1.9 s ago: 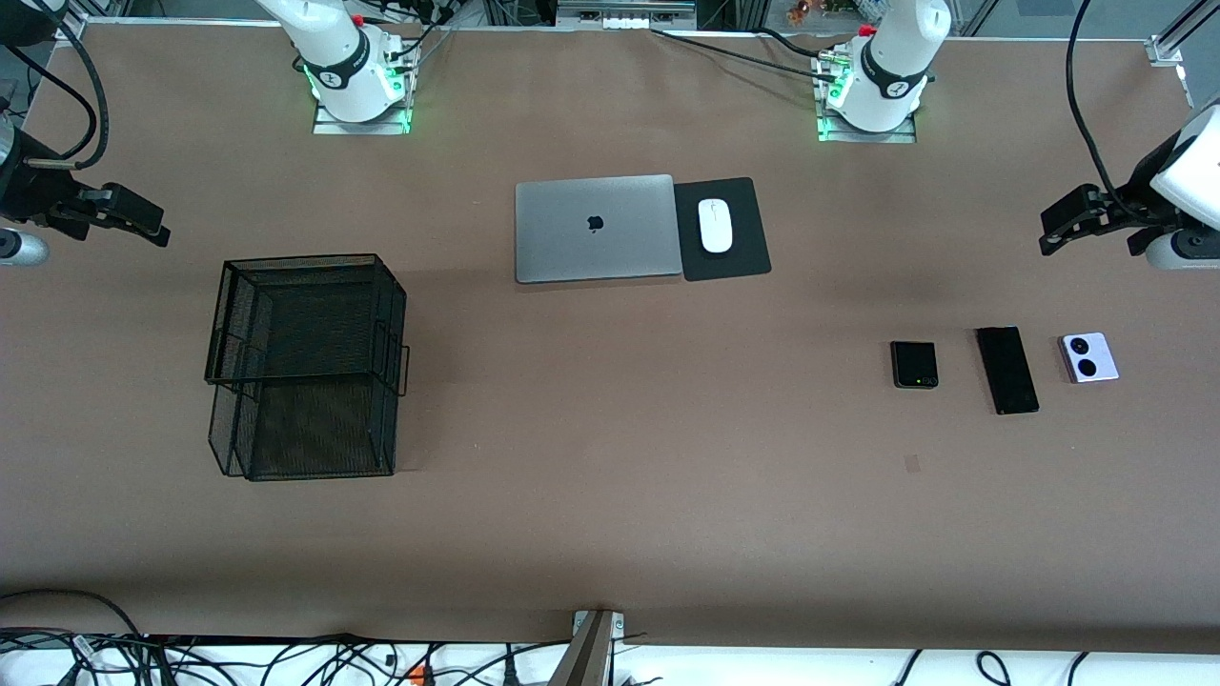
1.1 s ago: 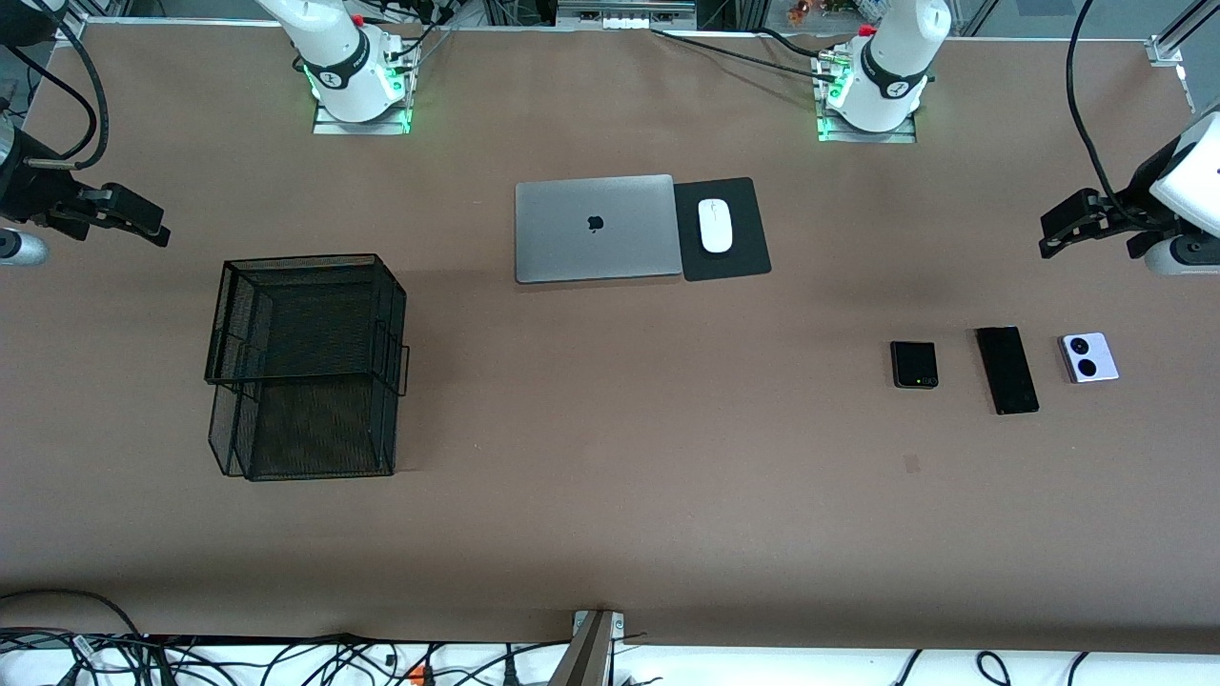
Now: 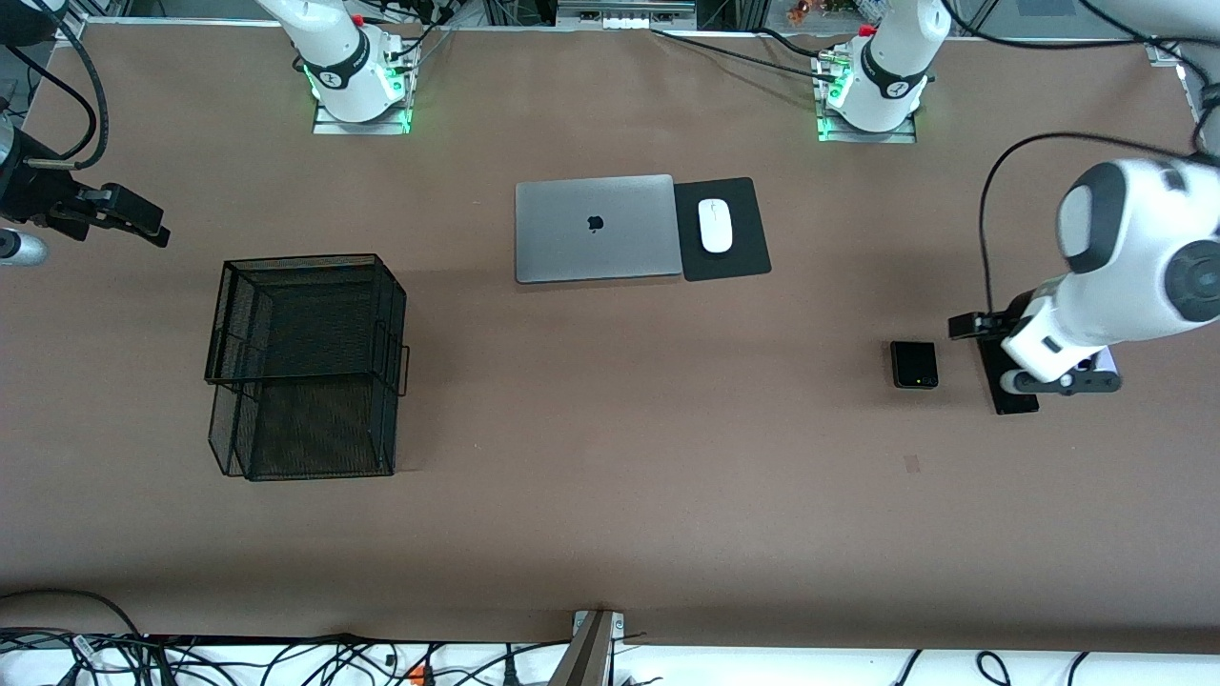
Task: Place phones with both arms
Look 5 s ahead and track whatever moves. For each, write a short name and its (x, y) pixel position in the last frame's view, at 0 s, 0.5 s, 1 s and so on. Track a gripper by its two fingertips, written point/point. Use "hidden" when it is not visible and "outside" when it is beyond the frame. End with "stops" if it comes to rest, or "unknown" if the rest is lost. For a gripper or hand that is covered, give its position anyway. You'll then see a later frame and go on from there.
small square black phone: (913, 364) (913, 364) (913, 364) (913, 364) (913, 364) (908, 369) (843, 378) (705, 370) hidden hidden (618, 341)
robot's left gripper: (953, 334)/(1013, 333) (927, 368)/(980, 369) (900, 370)/(950, 372) (895, 367)/(944, 369) (894, 364)/(934, 366) (892, 366)/(932, 369) (816, 374)/(861, 382) (667, 359)/(709, 363) (598, 336)/(637, 339) (597, 339)/(644, 341) (656, 344)/(713, 341)

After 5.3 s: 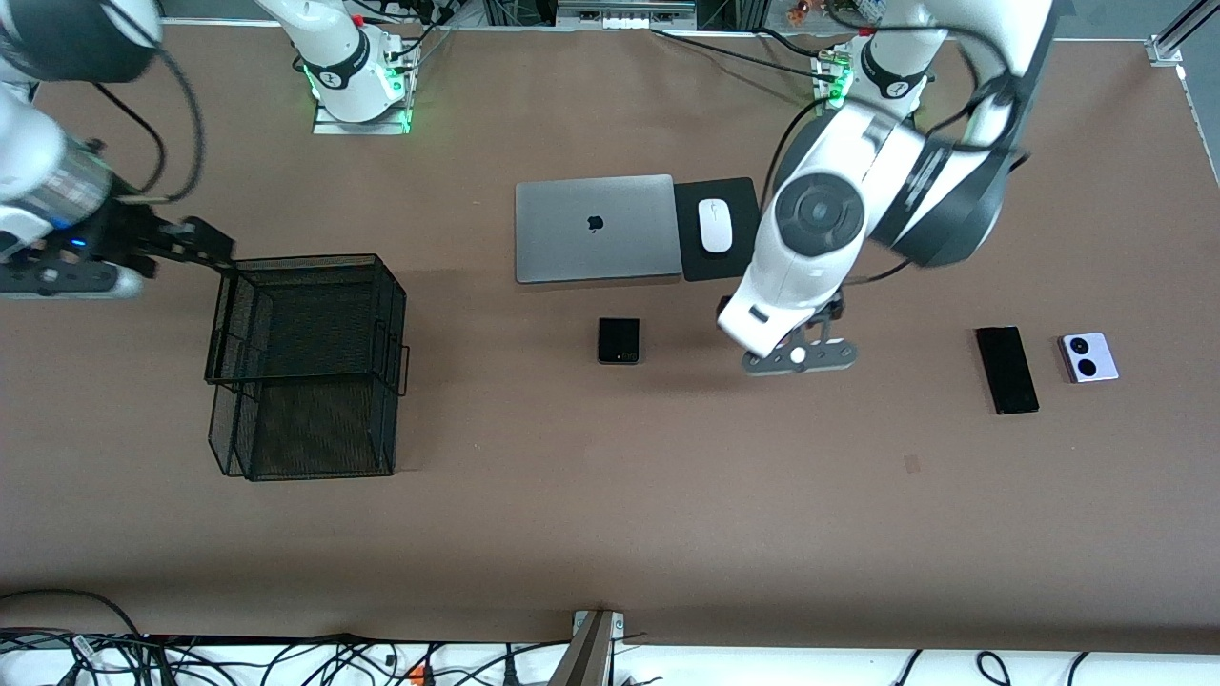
robot's left gripper: (743, 323)/(808, 317) (908, 307)/(986, 299) (993, 303)/(1071, 303) (996, 297)/(1073, 298) stops
robot's right gripper: (161, 273)/(234, 273) (348, 289)/(414, 295) (504, 286)/(564, 292) (590, 281)/(645, 283) (596, 297)/(647, 296) (592, 324)/(642, 322) (596, 333)/(644, 330) (592, 337)/(640, 335) (596, 338)/(638, 336) (596, 341)/(636, 339) (600, 317)/(646, 319)

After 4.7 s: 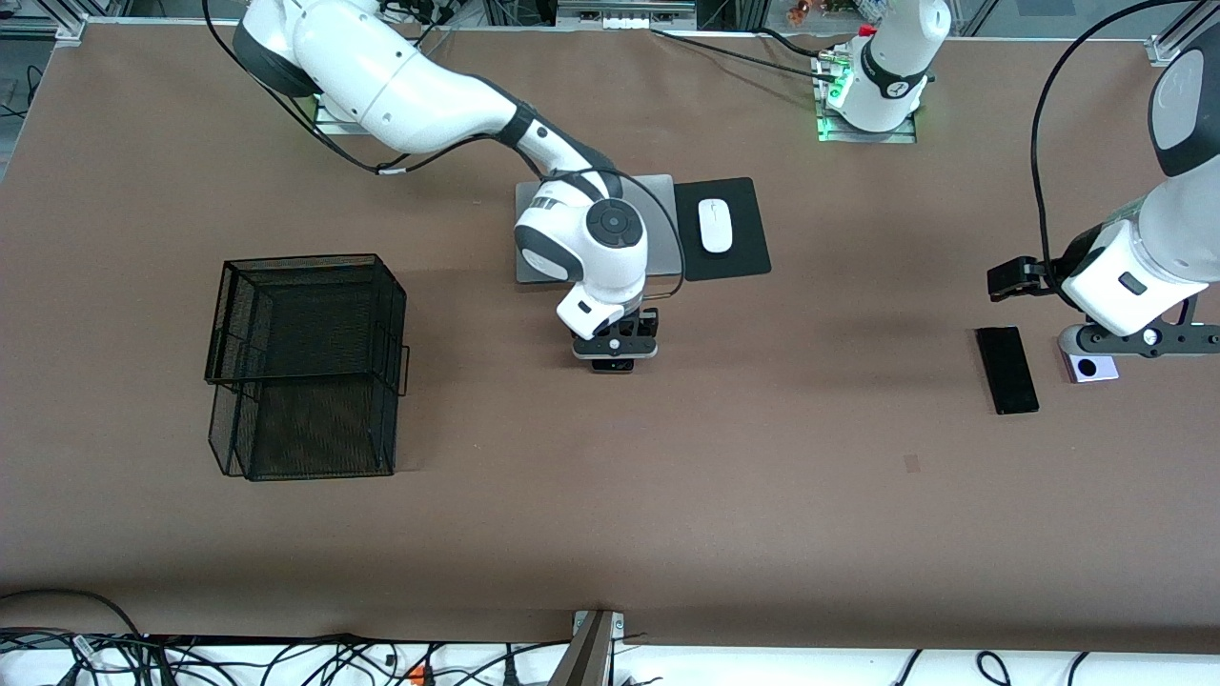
small square black phone: (612, 349) (618, 316) (519, 307) (359, 307) (277, 295) (250, 303) (238, 312) (259, 323) stops
long black smartphone: (1006, 370) (1006, 370) (1006, 370) (1006, 370) (1006, 370) (1006, 370) (1006, 370) (1004, 369) (968, 366) (838, 364) (695, 352)
robot's left gripper: (996, 292)/(1073, 293) (1026, 298)/(1100, 293) (1029, 348)/(1088, 343) (1021, 376)/(1071, 374) (1001, 372)/(1050, 371) (980, 366)/(1027, 366) (979, 366)/(1023, 366) (981, 363)/(1020, 365) (964, 361)/(1005, 363) (811, 359)/(855, 361) (666, 346)/(708, 347)
robot's right gripper: (591, 343)/(632, 343) (592, 306)/(640, 309) (480, 295)/(534, 296) (328, 300)/(387, 297) (235, 276)/(294, 274) (176, 270)/(231, 268) (216, 306)/(264, 303) (233, 317)/(280, 314) (216, 318)/(273, 314) (147, 294)/(213, 290) (115, 276)/(186, 277)

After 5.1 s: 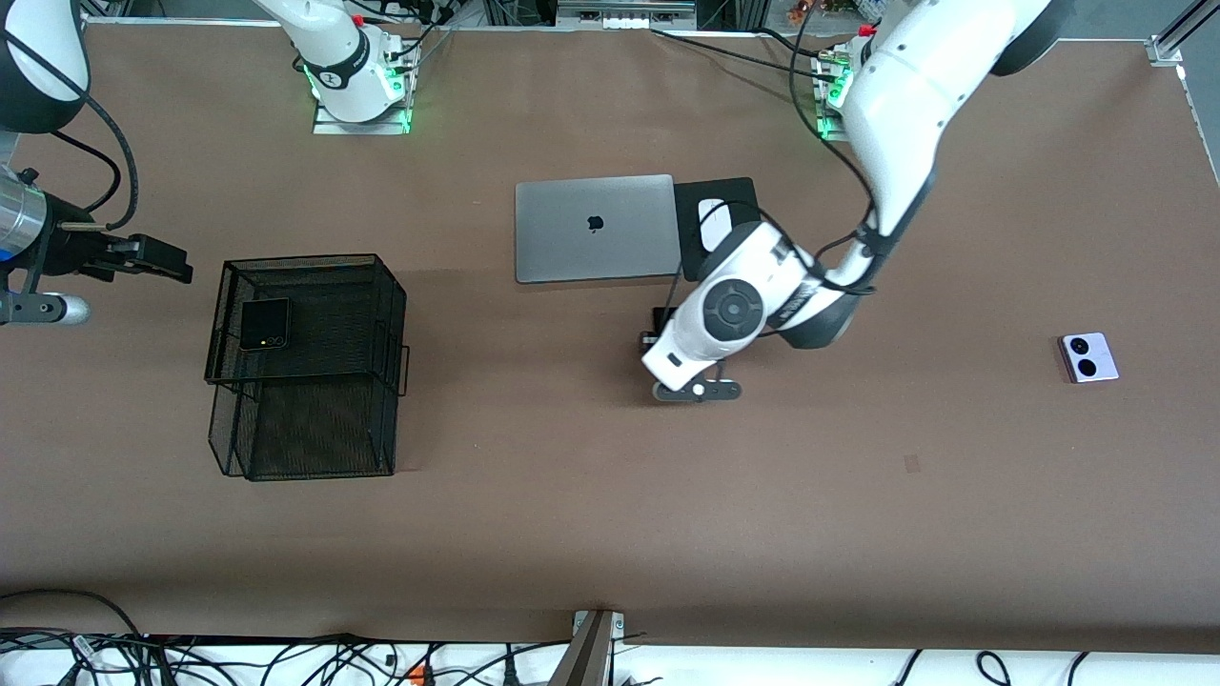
long black smartphone: (673, 351) (637, 341) stops
robot's left gripper: (653, 347)/(694, 347) (614, 335)/(654, 334) (636, 345)/(686, 340) (812, 378)/(866, 357) (978, 385)/(1037, 372) (1069, 371)/(1132, 368) (1125, 383)/(1186, 383) (1092, 371)/(1146, 371) (1071, 361)/(1122, 360) (1061, 355)/(1109, 354) (1062, 356)/(1104, 355)
robot's right gripper: (115, 274)/(186, 276) (136, 272)/(206, 278) (160, 276)/(229, 282) (288, 306)/(352, 313) (472, 306)/(532, 313) (594, 295)/(650, 294) (608, 308)/(659, 303) (609, 322)/(658, 315) (612, 329)/(660, 322) stops

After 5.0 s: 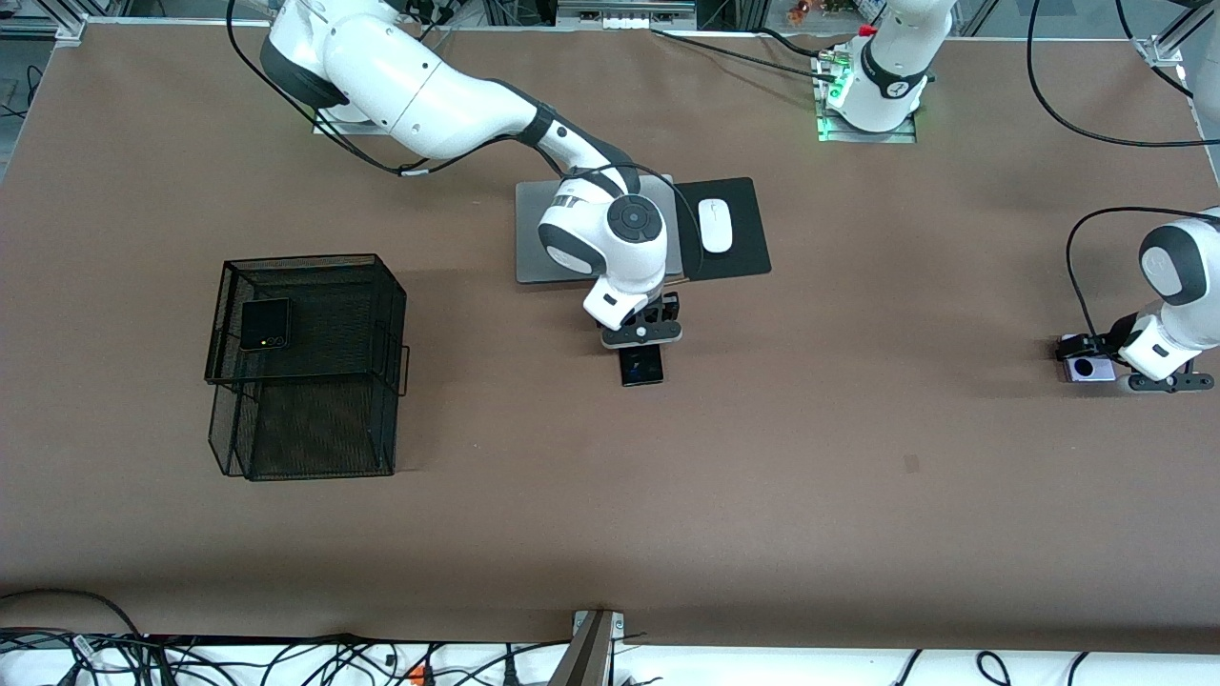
long black smartphone: (637, 341) (634, 338) (632, 335) (581, 318) (442, 316) (325, 310) (302, 309) (311, 313) (320, 317) stops
lavender flip phone: (1088, 356) (1075, 367) (1062, 378) (983, 384) (822, 381) (683, 367) (641, 357) (633, 350) (626, 343) stops
robot's left gripper: (1062, 356)/(1104, 355) (1084, 363)/(1129, 364) (1061, 372)/(1112, 372) (960, 383)/(1011, 384) (797, 376)/(842, 377) (646, 367)/(689, 370) (603, 333)/(644, 339) (608, 351)/(656, 356) (750, 347)/(811, 347) (969, 342)/(1037, 344) (1055, 283)/(1142, 282)
robot's right gripper: (615, 331)/(654, 327) (615, 332)/(654, 329) (608, 333)/(650, 332) (561, 292)/(611, 294) (421, 289)/(477, 287) (278, 286)/(333, 282) (277, 286)/(324, 283) (295, 294)/(340, 291) (298, 301)/(350, 299) (268, 293)/(327, 290) (268, 281)/(334, 279)

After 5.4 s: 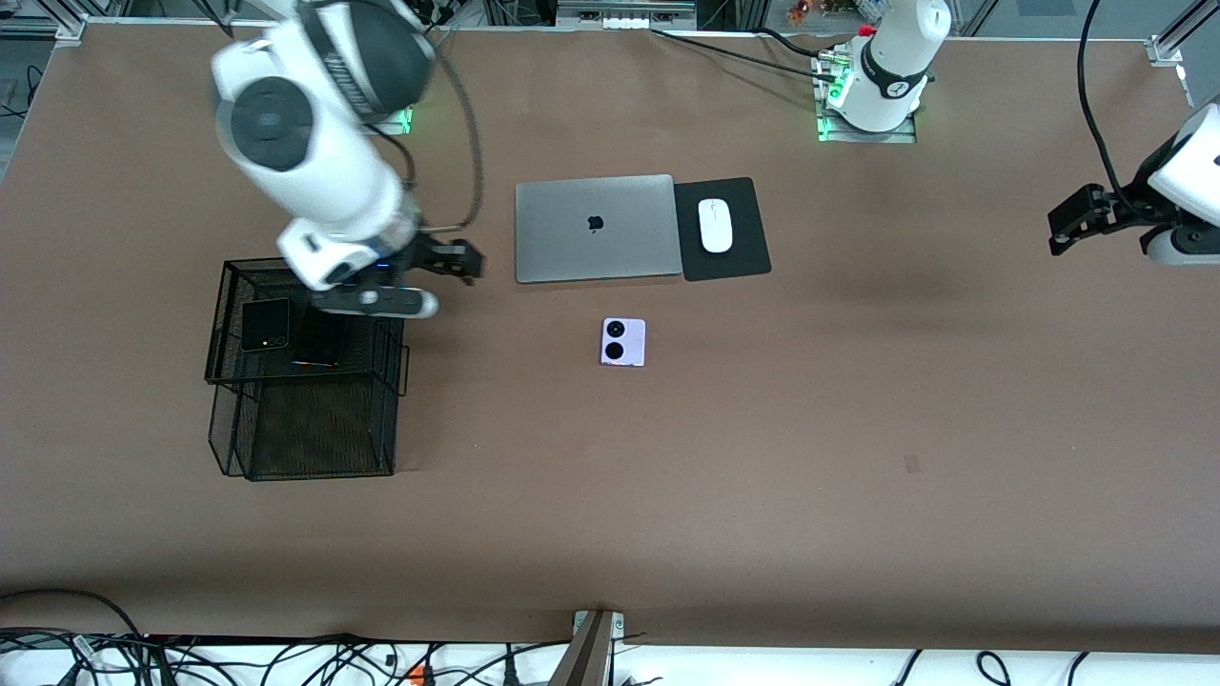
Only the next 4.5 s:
lavender flip phone: (623, 341) (623, 341) (623, 341) (623, 341) (623, 341) (623, 341) (623, 341) hidden hidden (437, 335)
robot's left gripper: (1056, 248)/(1139, 246) (1063, 250)/(1143, 247) (1044, 245)/(1117, 235) (1034, 237)/(1108, 229) stops
robot's right gripper: (404, 276)/(467, 281) (550, 281)/(608, 295) (597, 293)/(651, 304) (600, 321)/(649, 334) (602, 334)/(649, 347) (597, 342)/(644, 354) (603, 344)/(644, 354) (604, 341)/(645, 351) (604, 292)/(652, 304) (485, 295)/(543, 298)

